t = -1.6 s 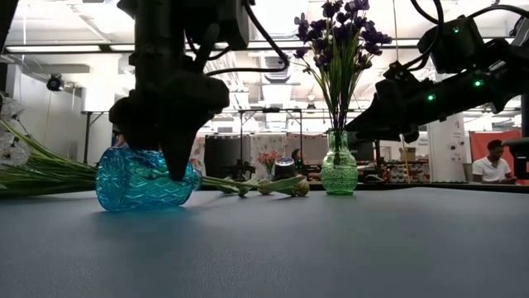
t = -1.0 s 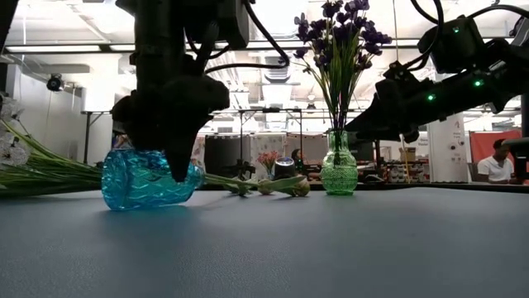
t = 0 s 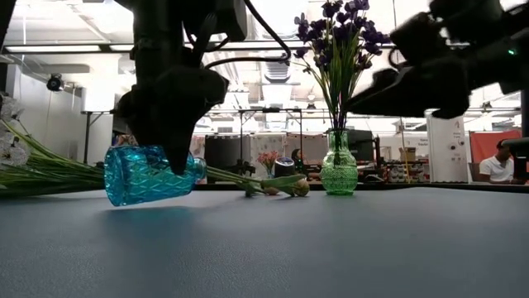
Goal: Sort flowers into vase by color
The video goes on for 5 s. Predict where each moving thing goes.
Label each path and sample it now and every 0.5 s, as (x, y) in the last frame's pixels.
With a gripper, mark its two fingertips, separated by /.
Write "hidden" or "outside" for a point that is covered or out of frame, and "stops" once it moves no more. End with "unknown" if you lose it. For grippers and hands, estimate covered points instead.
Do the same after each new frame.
blue glass vase: (152, 175) (155, 175) (158, 174) (158, 173) (161, 172) (170, 166) (177, 165) (181, 171) (185, 172) (181, 175) (178, 175)
pink tulip bunch: (253, 183) (254, 182) (255, 182) (256, 181) (260, 180) (272, 177) (284, 176) (291, 177) stops
robot's left gripper: (159, 171)/(176, 173) (164, 171)/(181, 171) (165, 171)/(182, 170) (166, 172)/(182, 168) (169, 172)/(183, 168) (184, 161)/(201, 155) (185, 161)/(201, 158) (189, 167)/(203, 168) (193, 166)/(205, 167) (189, 168)/(200, 171) (189, 165)/(199, 169)
robot's right gripper: (349, 101)/(340, 102) (291, 133)/(286, 119) (252, 169)/(251, 150) (235, 186)/(233, 166) (233, 180)/(232, 170) (231, 177)/(230, 173) (226, 171)/(226, 170) (220, 167)/(219, 165) (221, 172)/(218, 157) (225, 178)/(223, 159) (243, 152)/(241, 138)

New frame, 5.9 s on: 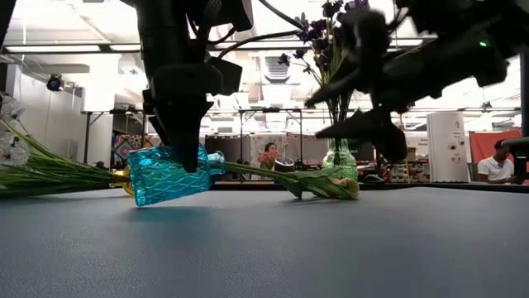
blue glass vase: (172, 175) (173, 175) (174, 175) (179, 174) (184, 168) (200, 161) (217, 150) (234, 139) (255, 105) (278, 58) (295, 32)
pink tulip bunch: (293, 179) (298, 179) (302, 179) (308, 178) (319, 173) (330, 157) (344, 121) (358, 85) (371, 33) hidden hidden
robot's left gripper: (183, 166)/(191, 169) (184, 165)/(189, 169) (186, 165)/(189, 170) (194, 166)/(195, 171) (201, 160)/(202, 163) (215, 152)/(217, 154) (228, 151)/(228, 155) (246, 135)/(248, 136) (271, 98)/(269, 93) (290, 50)/(290, 33) (309, 7)/outside
robot's right gripper: (303, 100)/(313, 126) (277, 109)/(290, 146) (265, 127)/(278, 172) (256, 143)/(276, 184) (258, 152)/(277, 188) (261, 159)/(272, 177) (268, 148)/(273, 154) (270, 116)/(275, 122) (263, 65)/(269, 70) (273, 11)/(279, 16) outside

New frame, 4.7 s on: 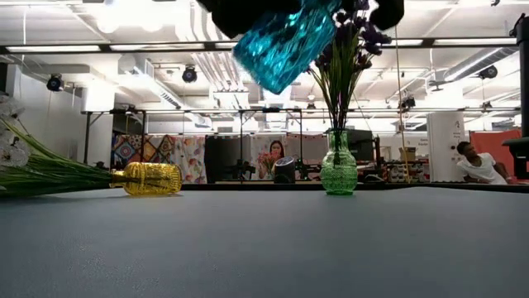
blue glass vase: (288, 40) (301, 27) (314, 14) (322, 4) (315, 3) (298, 5) (274, 8) (246, 32) (232, 67) (241, 86) (247, 102)
pink tulip bunch: hidden hidden hidden hidden hidden hidden hidden hidden (252, 6) (262, 9) (270, 12)
robot's left gripper: (296, 33)/(299, 12) outside outside outside outside outside outside (252, 32)/(250, 12) (222, 59)/(213, 43) (228, 79)/(221, 65) (248, 95)/(243, 84)
robot's right gripper: outside/(284, 0) outside outside outside outside outside outside outside outside (351, 16)/(370, 37) (274, 63)/(300, 81)

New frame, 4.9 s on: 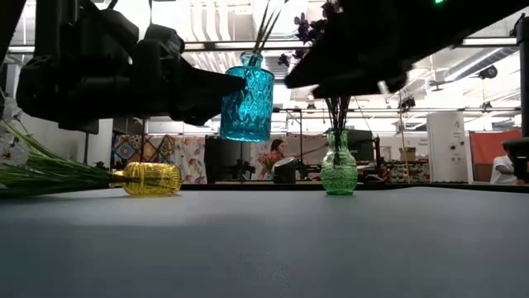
blue glass vase: (247, 101) (246, 104) (247, 103) (246, 107) (245, 109) (249, 118) (257, 132) (265, 146) (246, 155) (233, 159) (233, 165)
pink tulip bunch: (269, 12) (274, 12) (279, 12) (286, 10) (291, 10) (292, 15) (292, 24) (291, 33) (268, 42) (252, 51) (248, 61)
robot's left gripper: (247, 94)/(242, 83) (247, 97)/(242, 88) (247, 97)/(242, 87) (247, 99)/(242, 90) (247, 100)/(242, 91) (247, 106)/(243, 94) (241, 128)/(240, 121) (228, 101)/(224, 89) (211, 51)/(204, 26) (192, 12)/outside outside
robot's right gripper: (289, 68)/(314, 84) (268, 29)/(285, 62) (240, 45)/(261, 66) (232, 54)/(246, 68) (233, 58)/(241, 65) (232, 67)/(240, 73) (239, 91)/(248, 95) (247, 109)/(255, 112) (228, 109)/(237, 113) (218, 121)/(227, 124) (215, 133)/(225, 135)

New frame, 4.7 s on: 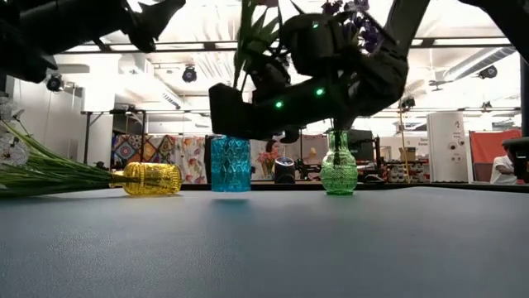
blue glass vase: (231, 161) (235, 168) (241, 170) stops
pink tulip bunch: (250, 54) (247, 66) (257, 75) (258, 76) (259, 76) (246, 73) (240, 73) (243, 73) stops
robot's left gripper: outside outside outside outside (180, 1)/outside (181, 3)/outside (181, 3)/outside (182, 4)/outside outside (167, 46)/(171, 29) (108, 89)/(107, 93)
robot's right gripper: (215, 125)/(224, 127) (221, 137)/(231, 139) (229, 143)/(239, 145) (226, 145)/(242, 147) (221, 148)/(244, 149) (220, 149)/(245, 147) (221, 148)/(248, 146) (234, 147)/(260, 140) (241, 133)/(266, 123) (271, 97)/(290, 91) (294, 33)/(307, 45)

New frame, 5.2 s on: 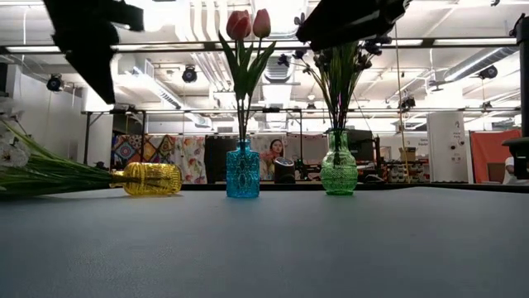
yellow glass vase: (149, 179) (149, 179) (149, 179) (149, 179) (150, 179) (151, 178) (154, 169) (162, 142) (171, 113) (177, 95) (183, 76)
white flower bunch: (35, 161) (35, 161) (35, 161) (35, 161) (36, 163) (36, 164) (38, 160) (45, 144) (53, 123) (57, 112) (62, 101)
robot's left gripper: (108, 97)/(112, 104) (122, 112)/(127, 120) (118, 147)/(125, 156) (113, 167)/(118, 177) (120, 178)/(125, 189) (118, 183)/(121, 189) (119, 174)/(122, 179) (132, 144)/(134, 149) (143, 107)/(144, 111) (152, 82)/(154, 85) (159, 74)/(162, 77)

